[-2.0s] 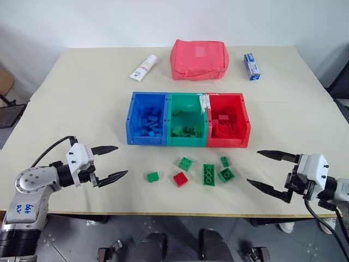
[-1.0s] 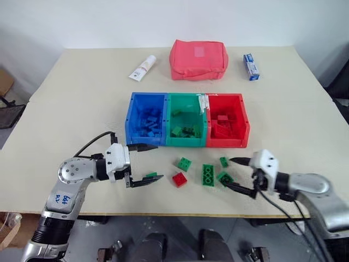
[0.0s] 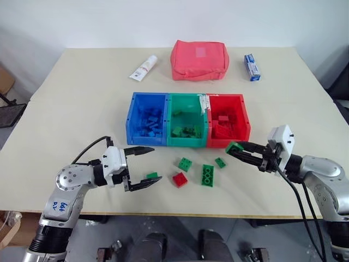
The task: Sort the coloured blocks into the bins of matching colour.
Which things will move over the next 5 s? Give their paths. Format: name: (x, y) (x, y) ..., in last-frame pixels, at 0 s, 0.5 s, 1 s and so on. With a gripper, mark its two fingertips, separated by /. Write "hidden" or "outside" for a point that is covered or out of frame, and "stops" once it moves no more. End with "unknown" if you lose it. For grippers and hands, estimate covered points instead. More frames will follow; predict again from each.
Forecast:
green square hollow brick: (234, 148) (201, 116) (180, 127) (179, 128) (178, 128) (177, 128) (177, 128) (177, 128) (176, 127) stops
small narrow green brick: (220, 163) (217, 162) (217, 162) (216, 162) (215, 161) (207, 143) (192, 123) (185, 129) (183, 130) (183, 130) hidden
long green brick: (207, 175) (204, 175) (204, 175) (203, 175) (203, 175) (202, 175) (202, 175) (202, 175) (201, 174) (201, 174) (194, 162)
green square studded brick: (185, 164) (181, 164) (182, 164) (181, 164) (180, 164) stops
small green brick: (152, 177) (149, 178) (149, 178) (148, 178) (148, 179) stops
left gripper: (155, 149)/(162, 177) (135, 137)/(149, 161) (135, 137)/(149, 161) (142, 145)/(153, 169) (149, 152)/(157, 178) (146, 150)/(155, 175) (137, 143)/(150, 166) (143, 148)/(154, 172) (152, 155)/(159, 182) (149, 159)/(155, 186) (141, 156)/(150, 183)
right gripper: (233, 143)/(227, 152) (204, 109)/(196, 118) (200, 110)/(186, 125) (207, 128)/(195, 141) (213, 146)/(204, 157) (207, 139)/(203, 146) (196, 112)/(188, 123) (215, 124)/(204, 144) (233, 154)/(228, 177) (202, 161)/(200, 185) (191, 146)/(186, 167)

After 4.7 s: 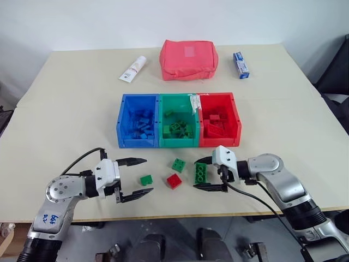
green square hollow brick: (175, 127) (174, 124) (172, 122) (175, 121) (177, 120) (178, 120) (178, 120) (178, 120) (177, 120) (175, 120) (173, 121)
long green brick: (200, 174) (190, 154) (180, 134) (181, 129) (182, 129) (183, 129) (184, 129) (184, 129) (183, 129) (181, 129) (179, 129)
green square studded brick: (178, 165) (178, 165) (177, 165) (180, 166) (181, 166) (183, 166) (199, 160) (213, 156) (212, 156) (210, 157) (202, 151)
left gripper: (147, 160)/(154, 188) (137, 154)/(147, 179) (127, 147)/(141, 169) (139, 148)/(152, 169) (163, 152)/(175, 173) (183, 156)/(193, 176) (185, 150)/(192, 165) (179, 146)/(183, 162) (151, 150)/(154, 178) (143, 152)/(148, 180) (143, 150)/(149, 178)
right gripper: (194, 163)/(193, 186) (189, 135)/(182, 155) (184, 107)/(171, 125) (201, 118)/(190, 142) (220, 141)/(210, 168) (234, 162)/(225, 192) (235, 160)/(226, 189) (235, 160)/(225, 187) (225, 158)/(212, 177) (210, 150)/(198, 163) (202, 145)/(194, 154)

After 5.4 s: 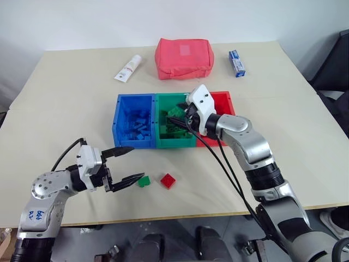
green square hollow brick: (170, 121) (171, 119) (172, 119) (175, 119) (177, 118) hidden hidden (174, 118) (178, 118) hidden hidden
long green brick: (176, 129) (178, 128) (179, 128) (181, 129) (183, 129) hidden (187, 129) stops
green square studded brick: (176, 114) (170, 124) (170, 124) (173, 124) (174, 124) hidden hidden (172, 124) (176, 124) stops
red square brick: (168, 181) (168, 181) (169, 180) (171, 179) (180, 166) (213, 112) (227, 112) (224, 111) (228, 112) stops
small green brick: (143, 181) (145, 181) hidden hidden hidden (154, 177) (152, 178) (147, 180) (151, 179) (160, 158) (171, 133)
left gripper: (135, 148)/(145, 174) (122, 146)/(131, 170) (135, 155)/(144, 177) (158, 164)/(165, 184) (178, 160)/(183, 172) (208, 109)/(218, 118) (218, 97)/(233, 112) (141, 143)/(149, 170) (106, 161)/(116, 186) (140, 147)/(147, 168) (161, 124)/(169, 138)
right gripper: (177, 105)/(166, 117) (213, 123)/(207, 151) (226, 148)/(221, 175) (229, 161)/(225, 189) (239, 164)/(231, 191) (263, 147)/(244, 166) (264, 142)/(242, 162) (228, 141)/(216, 169) (209, 153)/(207, 183) (220, 149)/(213, 176) (232, 144)/(218, 167)

